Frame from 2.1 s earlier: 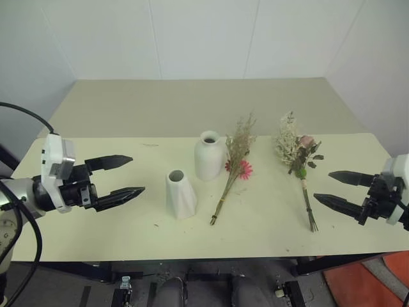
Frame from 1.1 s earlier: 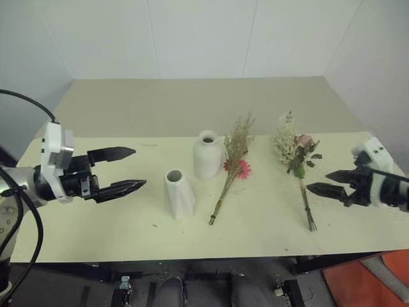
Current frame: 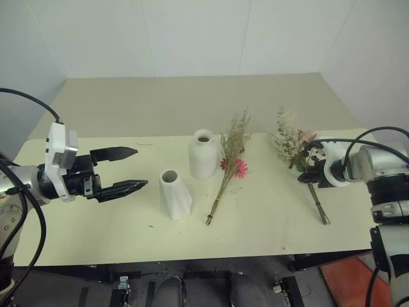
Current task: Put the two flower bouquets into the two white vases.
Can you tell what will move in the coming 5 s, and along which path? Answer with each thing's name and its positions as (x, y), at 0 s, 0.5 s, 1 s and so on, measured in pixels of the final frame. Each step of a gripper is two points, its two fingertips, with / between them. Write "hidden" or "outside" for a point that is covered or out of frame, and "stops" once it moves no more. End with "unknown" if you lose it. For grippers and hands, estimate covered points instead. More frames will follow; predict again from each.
pink rose and cream bouquet: (297, 155) (291, 84) (261, 39) (216, 38) (212, 63) (216, 76) (220, 90) (223, 98) stops
dried grass bouquet with magenta flowers: (231, 161) (230, 161) (229, 161) (229, 161) (228, 161) (228, 161) (228, 161) (229, 161) (229, 161) (237, 158) (262, 134)
left gripper: (138, 152)/(148, 182) (143, 145)/(152, 175) (146, 141)/(155, 170) (144, 140)/(155, 167) (144, 141)/(155, 168) (146, 140)/(156, 169) (148, 140)/(157, 169) (151, 140)/(159, 171) (152, 144)/(159, 175) (151, 144)/(158, 175) (151, 141)/(158, 172)
right gripper: (302, 177)/(298, 179) (273, 111)/(270, 112) (236, 70)/(233, 72) (197, 74)/(194, 75) (196, 98)/(194, 101) (215, 121)/(208, 127) (234, 143)/(222, 153) (237, 166)/(224, 177) (217, 181)/(207, 190) (226, 181)/(220, 187) (252, 162)/(249, 165)

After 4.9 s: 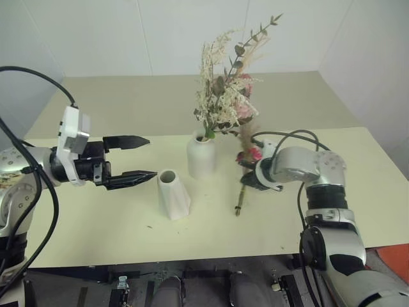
pink rose and cream bouquet: (224, 97) (220, 97) (223, 98) (220, 97) (218, 96) stops
dried grass bouquet with magenta flowers: (247, 153) (302, 79) (312, 49) (262, 39) (194, 46) (169, 62) (156, 82) (148, 98) (159, 107) (158, 122) (153, 134)
left gripper: (150, 142)/(158, 173) (154, 139)/(160, 170) (147, 141)/(148, 173) (112, 157)/(111, 195) (104, 162)/(109, 200) (99, 164)/(108, 200) (99, 163)/(109, 200) (101, 164)/(112, 200) (105, 161)/(115, 197) (112, 159)/(121, 194) (119, 159)/(129, 192)
right gripper: (243, 178)/(240, 181) (277, 117)/(274, 120) (275, 92)/(272, 95) (228, 96)/(225, 98) (178, 102)/(176, 104) (161, 114)/(159, 117) (153, 131)/(151, 133) (152, 141)/(148, 144) (165, 144)/(155, 162) (202, 151)/(193, 175) (247, 161)/(238, 184)

